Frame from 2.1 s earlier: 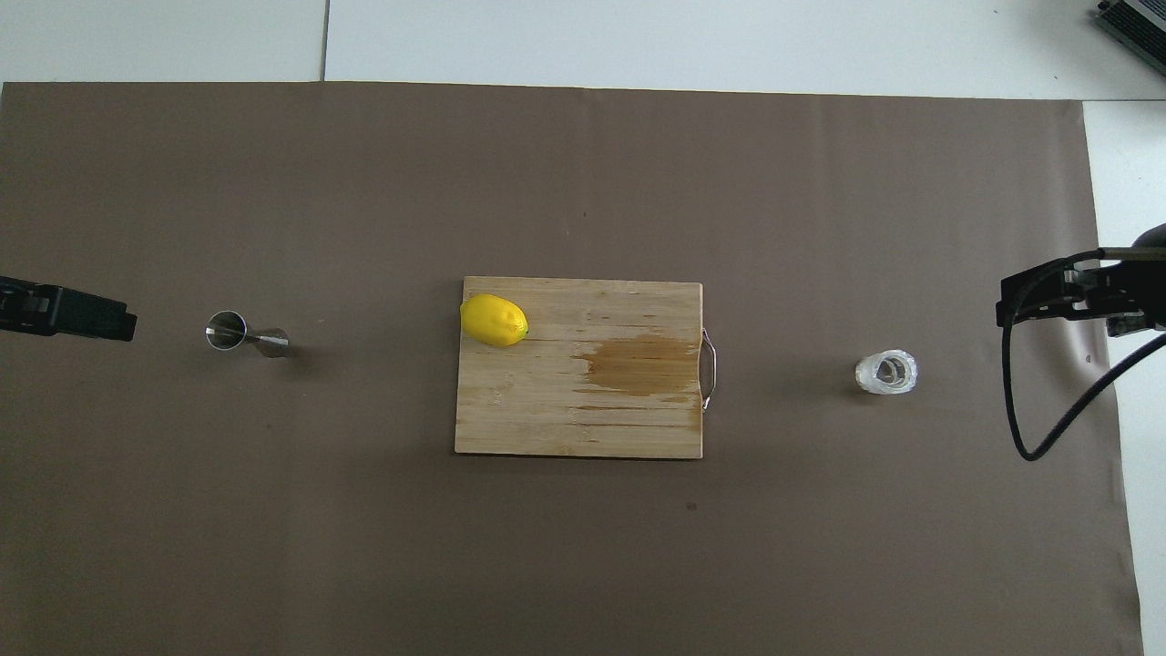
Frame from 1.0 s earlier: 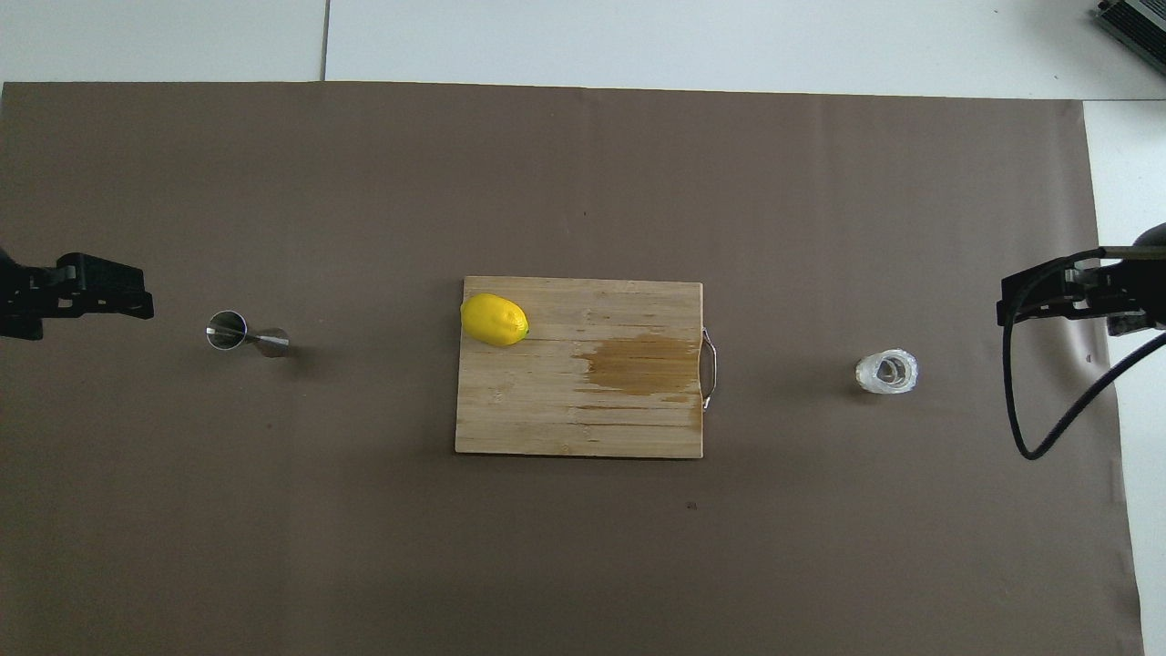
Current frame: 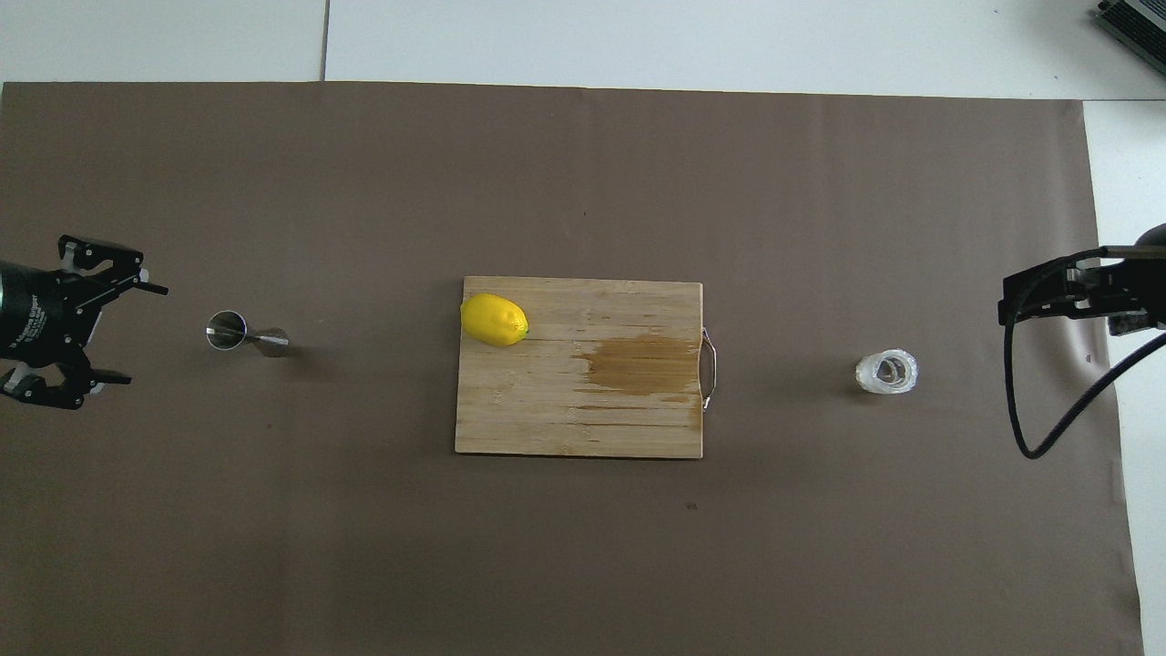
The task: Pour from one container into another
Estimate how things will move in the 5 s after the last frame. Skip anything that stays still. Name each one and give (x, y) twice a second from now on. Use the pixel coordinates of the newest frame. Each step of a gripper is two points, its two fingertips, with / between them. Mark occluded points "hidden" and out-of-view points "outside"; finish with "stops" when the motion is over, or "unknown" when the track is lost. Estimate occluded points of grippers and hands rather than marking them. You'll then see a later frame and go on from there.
robot's left gripper: (146, 285)/(110, 368) (173, 263)/(151, 338) (204, 268)/(184, 339) (216, 282)/(197, 351) (229, 279)/(213, 347) (230, 279)/(214, 347) (235, 289)/(222, 339) (235, 295)/(226, 334) (239, 302)/(229, 340) (241, 308)/(229, 348) (238, 314)/(230, 343)
robot's right gripper: (1111, 322)/(1006, 313) outside/(1063, 290) (1155, 304)/(1049, 289) (1147, 305)/(1042, 291) (1125, 311)/(1020, 300) (1130, 326)/(1025, 318) stops

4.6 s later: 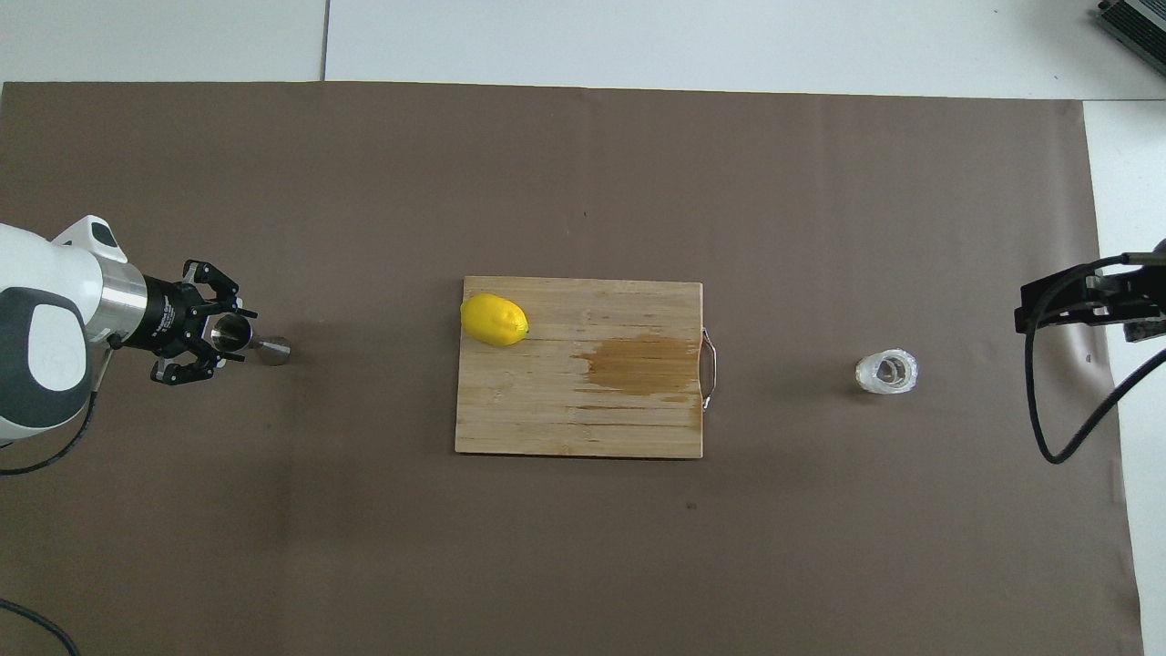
steel jigger: (250, 341) (245, 335) (246, 324) (298, 307) (461, 306) (617, 338) (648, 364) (647, 373) (646, 379) stops
robot's left gripper: (240, 308)/(228, 348) (238, 314)/(230, 343) (238, 295)/(228, 325) (364, 271)/(356, 304) (521, 282)/(518, 317) (624, 327)/(623, 358) (640, 342)/(638, 372) (640, 350)/(637, 380) (632, 330)/(624, 400) (574, 309)/(548, 383) (439, 260)/(386, 327)
robot's right gripper: (1127, 329)/(1023, 320) (1127, 329)/(1023, 320) (1127, 329)/(1023, 320) (1127, 329)/(1023, 320) (1127, 329)/(1023, 320) (1127, 329)/(1023, 320) (1127, 329)/(1023, 321) (1128, 329)/(1023, 320) (1128, 329)/(1023, 321) (1126, 328)/(1023, 321) (1098, 323)/(1003, 338)

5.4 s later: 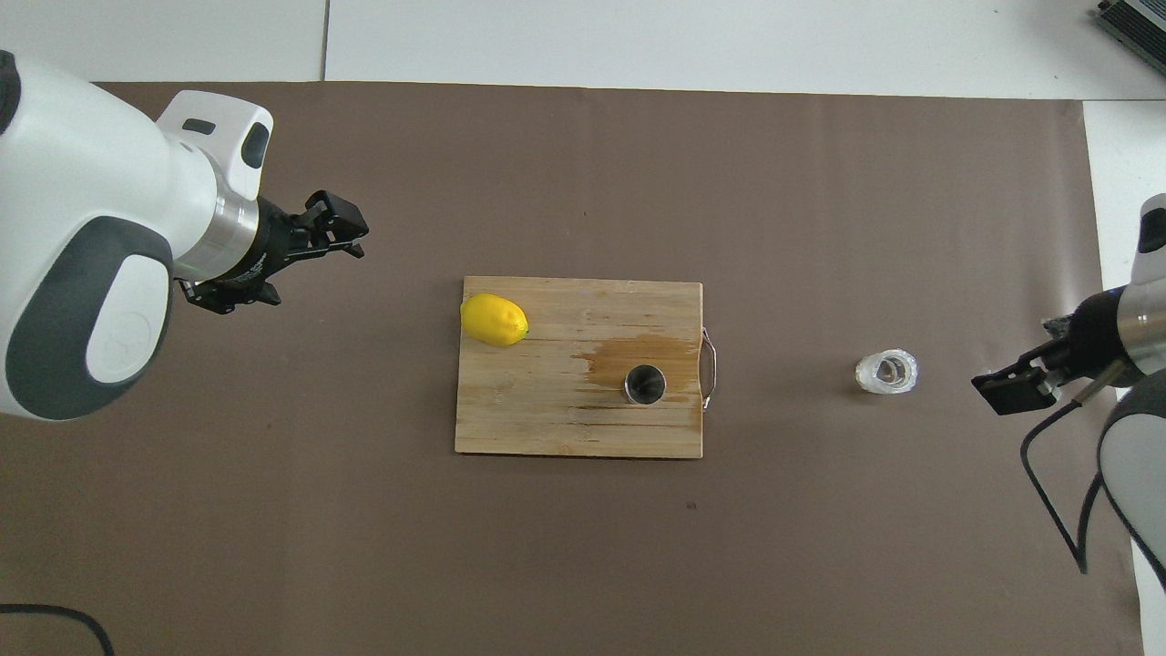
small clear glass: (885, 372) (885, 372) (885, 372) (885, 372) (885, 372) (885, 372) (885, 372) (885, 372) (884, 368) (878, 364) (858, 352)
robot's left gripper: (345, 243)/(267, 285) (251, 251)/(161, 258) (167, 270)/(68, 265) (122, 301)/(12, 293) stops
robot's right gripper: (1049, 331)/(982, 384) (982, 333)/(957, 406) (946, 335)/(946, 405) (916, 330)/(924, 396) (911, 352)/(921, 416) (887, 349)/(896, 410) (878, 345)/(886, 406) (872, 343)/(880, 404) (871, 351)/(875, 385) (864, 348)/(868, 382) (844, 334)/(847, 368)

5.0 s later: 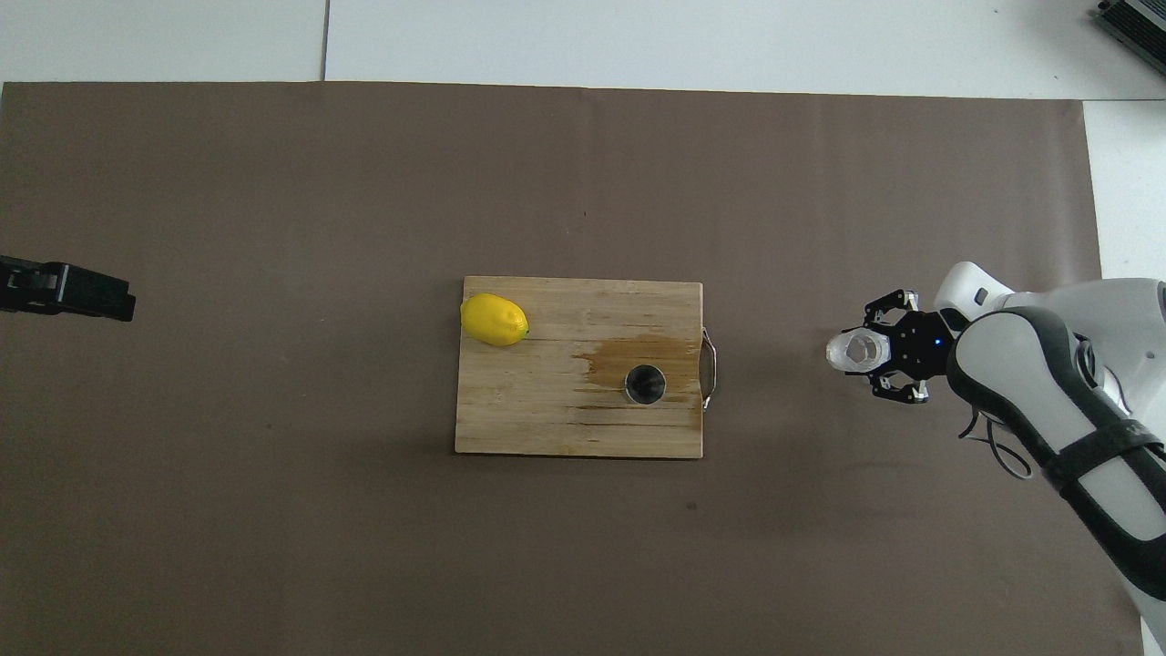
small clear glass: (858, 352) (841, 347) (810, 341) (769, 342) (734, 348) (713, 351) (698, 352) (689, 354) hidden hidden (700, 343)
robot's right gripper: (844, 334)/(847, 368) (825, 328)/(828, 364) (802, 326)/(803, 364) (768, 324)/(768, 362) (729, 333)/(731, 372) (707, 336)/(712, 375) (701, 333)/(706, 373) (696, 324)/(702, 364) (684, 323)/(695, 363) (684, 322)/(700, 359) (693, 316)/(710, 353)

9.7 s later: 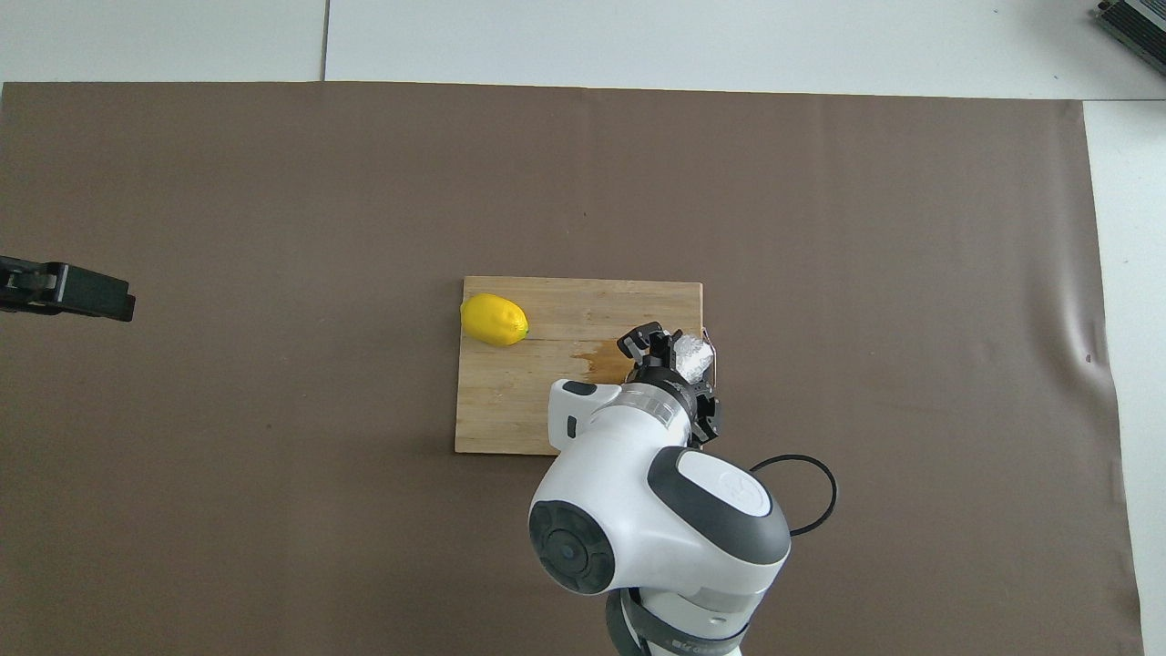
small clear glass: (689, 361) (687, 359) (687, 350) (689, 348) (694, 348) hidden hidden hidden (829, 352) (841, 355) (868, 360)
robot's right gripper: (675, 334)/(699, 366) (674, 332)/(698, 364) (674, 325)/(696, 359) (677, 324)/(697, 360) (693, 324)/(709, 362) (719, 323)/(730, 363) (757, 319)/(765, 359) (804, 328)/(810, 368) (823, 334)/(828, 371) (841, 338)/(847, 372) (868, 342)/(874, 376)

